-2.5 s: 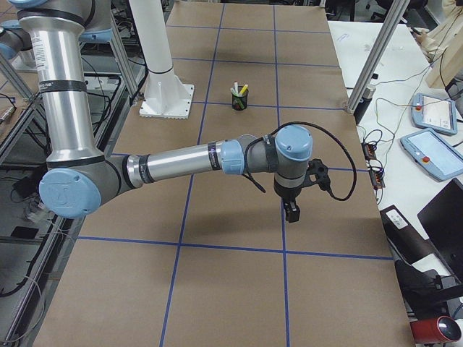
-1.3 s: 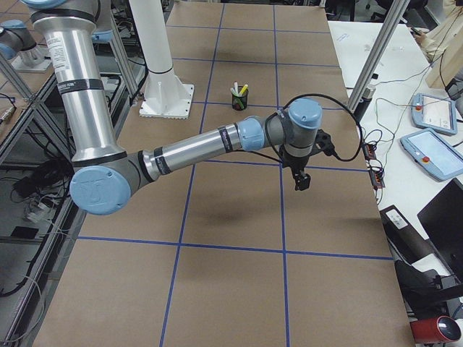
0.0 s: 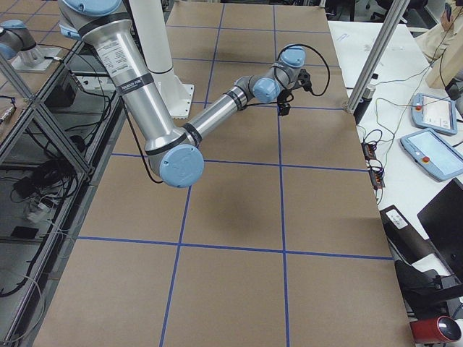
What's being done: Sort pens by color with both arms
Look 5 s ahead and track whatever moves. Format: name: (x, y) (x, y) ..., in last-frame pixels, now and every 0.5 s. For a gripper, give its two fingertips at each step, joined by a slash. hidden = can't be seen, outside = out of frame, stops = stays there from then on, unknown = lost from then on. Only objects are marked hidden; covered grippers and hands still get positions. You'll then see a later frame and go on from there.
robot's right gripper: (273, 98)/(280, 115) (269, 93)/(274, 111) (263, 85)/(267, 102) (255, 83)/(258, 99) (246, 84)/(248, 99) (242, 87)/(243, 101) (239, 90)/(240, 102) stops

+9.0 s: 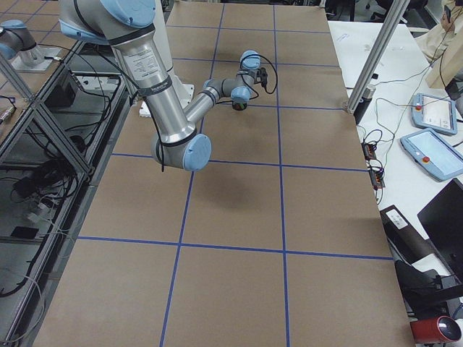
blue pen: hidden hidden hidden hidden hidden hidden hidden (276, 92) (278, 97) (279, 102) (279, 108)
robot's right gripper: (240, 90)/(241, 96) (240, 92)/(241, 95) (241, 91)/(241, 94) (241, 87)/(242, 90) (244, 86)/(244, 89) (254, 83)/(254, 86) (266, 82)/(266, 85) (275, 89)/(275, 92) (279, 96)/(279, 98) (276, 100)/(276, 103) (276, 101)/(276, 104)

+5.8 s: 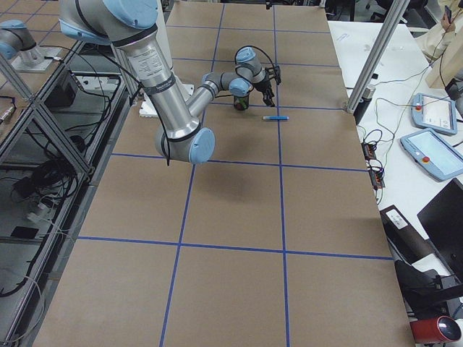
robot's left gripper: (269, 7)/(267, 9) (267, 22)/(265, 23) (266, 39)/(265, 42) (253, 56)/(252, 59) (243, 68)/(241, 71) (246, 77)/(243, 80) (242, 79)/(240, 82) (238, 82)/(236, 85) stops
robot's right gripper: (273, 98)/(273, 106) (276, 100)/(276, 112) (280, 104)/(281, 116) stops

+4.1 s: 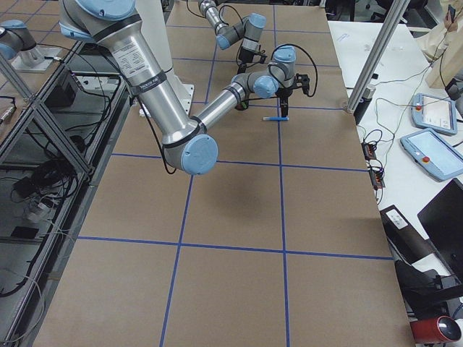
white marker with red cap: hidden hidden hidden hidden hidden hidden (243, 78) (256, 68) hidden hidden (284, 96)
robot's left gripper: (237, 84)/(236, 86) (237, 85)/(236, 86) (237, 85)/(236, 86) (237, 86)/(236, 86) (236, 86)/(236, 86) (234, 80)/(233, 80) (241, 66)/(241, 66) (253, 60)/(253, 60) (266, 63)/(267, 64) (271, 79)/(272, 80) (276, 88)/(277, 89)

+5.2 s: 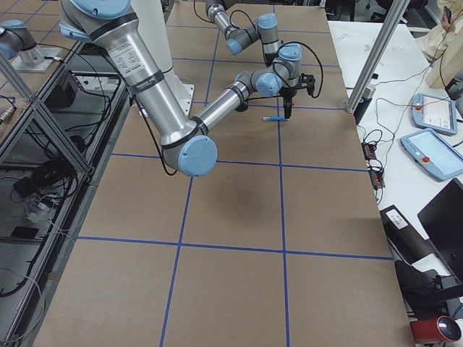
white marker with red cap: (284, 96) (284, 98) (285, 100) (282, 105) (278, 110) stops
robot's left gripper: (278, 90)/(278, 91) (281, 91)/(282, 93) (280, 94)/(280, 95) (275, 98)/(275, 99) (274, 97)/(274, 99) (274, 85)/(274, 87) (275, 68)/(275, 70) (276, 60)/(276, 61) (277, 54)/(277, 55) stops
robot's right gripper: (286, 103)/(287, 118) (286, 102)/(286, 118) (286, 102)/(286, 118) (286, 102)/(286, 117) (286, 101)/(286, 116) (284, 98)/(285, 113) (279, 87)/(281, 102) (262, 77)/(265, 90) (246, 78)/(250, 90) (240, 79)/(243, 90) (240, 84)/(243, 93)

